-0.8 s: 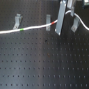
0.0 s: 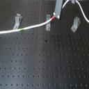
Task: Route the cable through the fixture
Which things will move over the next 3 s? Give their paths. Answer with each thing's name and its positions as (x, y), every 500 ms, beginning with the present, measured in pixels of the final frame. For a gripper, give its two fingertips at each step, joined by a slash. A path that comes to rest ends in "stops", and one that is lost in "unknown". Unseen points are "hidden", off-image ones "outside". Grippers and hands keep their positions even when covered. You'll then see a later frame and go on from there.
white cable with colored bands: (49, 21) (49, 21) (48, 15) (48, 16) (47, 16) (45, 17) (44, 17)
robot gripper: (73, 3)/(74, 2) (72, 5)/(73, 3) (73, 7)/(74, 5) (72, 9)/(73, 7) (71, 11)/(72, 10) (70, 16)/(71, 14) (69, 19)/(70, 17)

